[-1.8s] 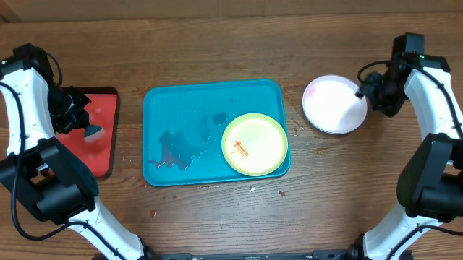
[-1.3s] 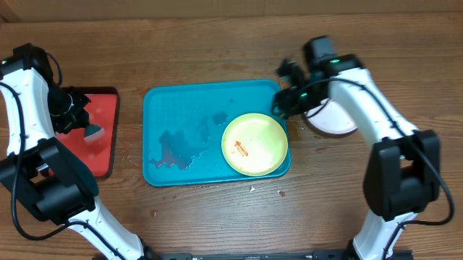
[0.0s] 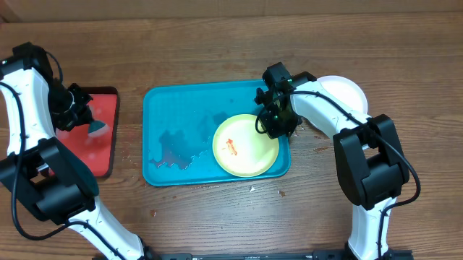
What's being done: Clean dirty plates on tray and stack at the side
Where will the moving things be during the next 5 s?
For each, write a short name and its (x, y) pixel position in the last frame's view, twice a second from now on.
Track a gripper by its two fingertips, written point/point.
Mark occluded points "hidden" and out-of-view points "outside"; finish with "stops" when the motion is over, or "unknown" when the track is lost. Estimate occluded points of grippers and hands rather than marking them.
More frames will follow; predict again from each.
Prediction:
yellow plate: (246, 145) (221, 133) (202, 139) (210, 130) (206, 131) (203, 132) (202, 133) (201, 134) (202, 135) (200, 138) (203, 123)
green and pink sponge: (92, 123) (151, 108) (203, 128) (207, 136) (200, 127) (197, 121) (202, 124) (185, 130) (197, 129) (172, 137) (131, 135)
robot's left gripper: (93, 120)/(93, 120) (153, 105)/(153, 105) (202, 129)/(202, 129) (207, 134)/(207, 134) (182, 134)/(183, 134) (212, 118)/(212, 118) (207, 120)/(207, 120) (177, 128)/(177, 128) (197, 124)/(197, 124) (165, 137)/(165, 137) (118, 123)/(118, 123)
robot's right gripper: (271, 135)/(272, 134) (251, 132)/(251, 132) (237, 136)/(237, 136) (241, 133)/(241, 133) (236, 135)/(236, 135) (236, 135)/(236, 135) (235, 135)/(235, 135) (234, 136)/(234, 136) (234, 136)/(234, 136) (232, 137)/(232, 137) (238, 134)/(238, 134)

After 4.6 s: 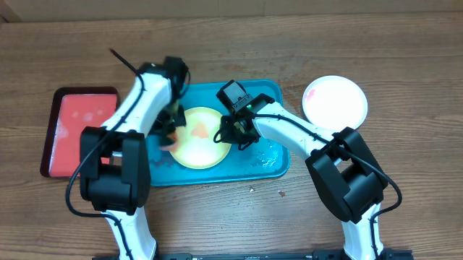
yellow plate: (200, 138) (204, 121) (208, 103) (211, 102) (211, 87) (244, 96) (275, 99) (305, 102) (334, 104) stops
green and pink sponge: (168, 139) (125, 134) (82, 129) (86, 136) stops
robot's left gripper: (160, 133)/(160, 133) (108, 126)/(108, 126) (78, 128)/(78, 128) (77, 140)/(92, 123) (78, 145)/(98, 120) stops
robot's right gripper: (234, 137)/(234, 137) (241, 129)/(241, 129) (240, 100)/(240, 100) (231, 94)/(231, 94) (225, 83)/(225, 83) (263, 91)/(263, 91) (368, 98)/(368, 98) (346, 109)/(371, 125) (348, 115)/(382, 128) (340, 142)/(376, 149) (326, 141)/(360, 137)

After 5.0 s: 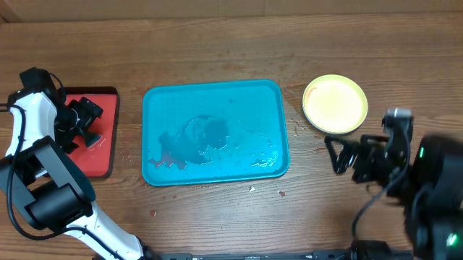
robot's left gripper: (79, 145)/(99, 118) (79, 145)/(99, 118) (79, 145)/(99, 118) (79, 145)/(99, 118) (79, 145)/(99, 118) (79, 145)/(99, 118) (47, 129)/(71, 98) (97, 89)/(138, 77) (119, 137)/(161, 137) (105, 153)/(145, 146) (111, 157)/(150, 150)
robot's right gripper: (326, 141)/(360, 137) (313, 156)/(346, 139) (320, 151)/(355, 140) (333, 146)/(370, 144) stops

